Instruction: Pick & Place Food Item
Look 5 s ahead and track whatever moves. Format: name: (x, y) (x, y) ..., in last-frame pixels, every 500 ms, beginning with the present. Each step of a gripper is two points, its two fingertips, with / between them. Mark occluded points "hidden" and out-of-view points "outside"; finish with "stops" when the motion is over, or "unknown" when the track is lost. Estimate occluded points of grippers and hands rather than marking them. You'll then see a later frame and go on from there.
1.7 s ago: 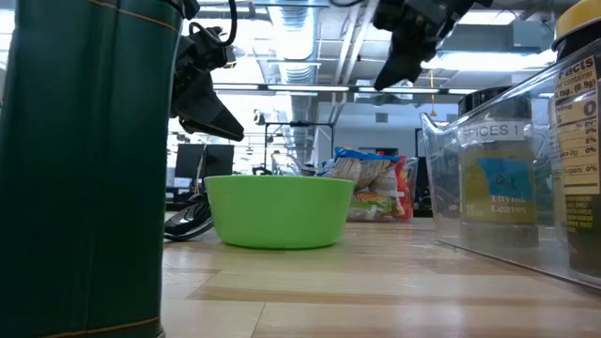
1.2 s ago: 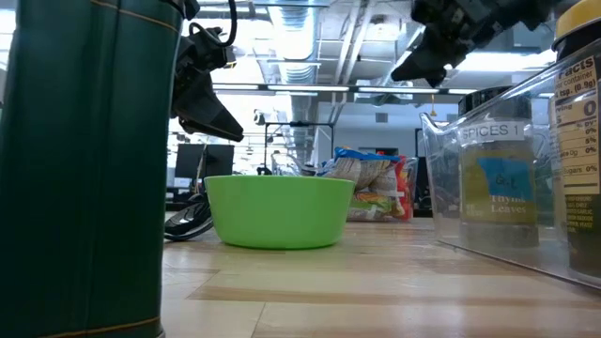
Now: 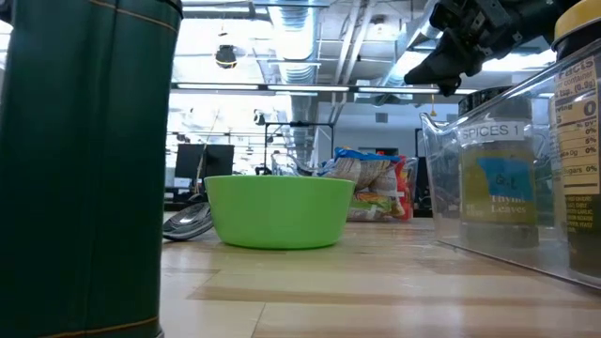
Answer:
robot's left gripper: (75, 153)/(76, 150) (54, 169)/(54, 169) (39, 178)/(39, 178) (44, 176)/(44, 176) outside (46, 186)/(46, 186) (115, 177)/(115, 177) (118, 164)/(118, 164) (112, 169)/(114, 165) (100, 190)/(103, 181) (102, 199)/(104, 189)

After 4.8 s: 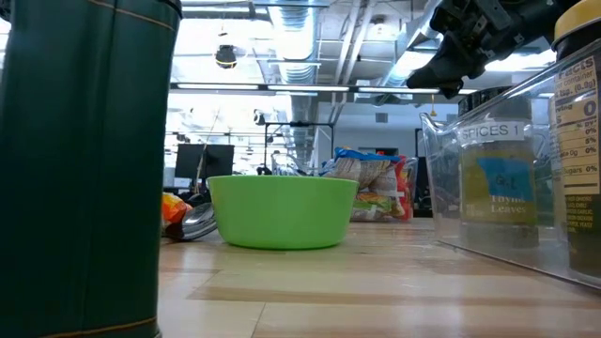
orange ramen packet: (141, 211) (144, 210) (148, 209) (158, 207) (182, 188) (208, 147) (227, 101) (246, 68) (270, 85) (301, 109) (303, 146)
metal spoon: (119, 244) (120, 244) (121, 244) (125, 244) (131, 244) stops
robot's left gripper: (101, 192)/(103, 183) (103, 199)/(105, 189) (105, 195)/(105, 194) (117, 187)/(117, 187) (153, 152)/(154, 152) (197, 87)/(197, 87) (213, 66)/(213, 66) (228, 28)/(228, 28) (252, 54)/(253, 54) (289, 77)/(289, 76) (289, 117)/(289, 117)
robot's right gripper: (407, 86)/(407, 86) (407, 86)/(407, 86) (407, 86)/(407, 86) (407, 86)/(407, 86) (407, 86)/(407, 86) (407, 86)/(407, 86) (408, 87)/(408, 87) (408, 87)/(408, 87) (408, 87)/(408, 87) (408, 87)/(408, 87) (405, 98)/(405, 98)

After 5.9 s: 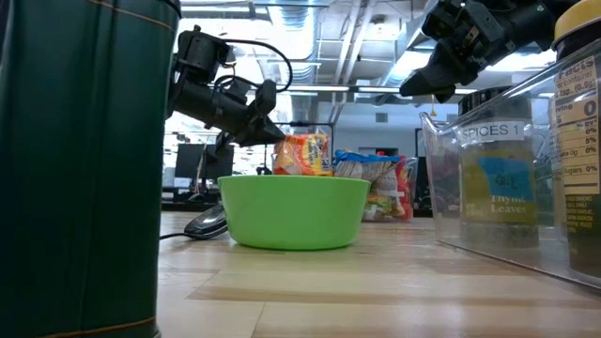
orange ramen packet: (302, 161) (302, 167) (302, 170) (302, 170) (302, 170) (301, 180) stops
robot's left gripper: (280, 136)/(283, 134) (278, 118)/(286, 111) (298, 108)/(299, 108) (297, 132)/(297, 132) (294, 143)/(294, 143) (288, 159)/(288, 159) (289, 155)/(289, 155) (300, 96)/(300, 96) (278, 66)/(279, 65) (223, 54)/(223, 53) (192, 17)/(192, 16)

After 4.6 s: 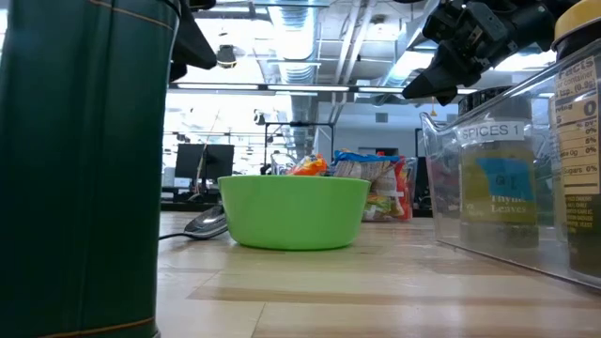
robot's left gripper: (216, 47)/(216, 46) (190, 9)/(189, 8) (223, 32)/(223, 31) outside outside outside outside outside outside outside outside
robot's right gripper: (403, 95)/(403, 95) (401, 92)/(401, 92) (388, 75)/(388, 75) stops

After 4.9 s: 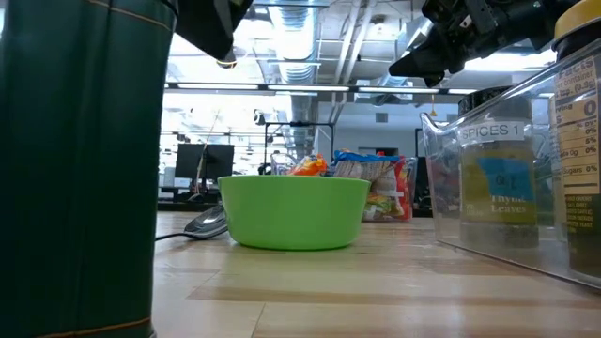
dark green pepper tin: (79, 164) (78, 164) (77, 164) (76, 164) (75, 164) (74, 164) (77, 163) (80, 161) (80, 161) (131, 138) (223, 83)
robot's left gripper: outside outside outside (157, 13)/outside (149, 27)/outside (152, 30)/outside (156, 39)/outside (145, 23)/outside (140, 21)/outside outside outside

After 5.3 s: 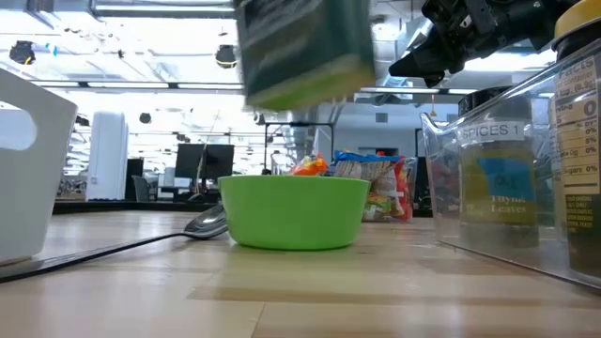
dark green pepper tin: (304, 28) (351, 0) (347, 29) (342, 59) (343, 78) (345, 94) (335, 102) (332, 104) (333, 103) (336, 101) (340, 96)
robot's left gripper: outside outside (322, 37)/(328, 22) (320, 47)/(326, 34) (319, 48)/(325, 35) (325, 72)/(332, 60) (316, 80)/(322, 70) (313, 82)/(319, 72) (313, 82)/(319, 72) (314, 81)/(320, 71) (320, 76)/(326, 65)
robot's right gripper: (389, 73)/(389, 73) (389, 73)/(389, 73) (389, 73)/(389, 73) (388, 71)/(388, 71) (387, 60)/(387, 60) (381, 44)/(381, 44) (358, 48)/(353, 59) (346, 56)/(338, 77) (346, 58)/(340, 79) stops

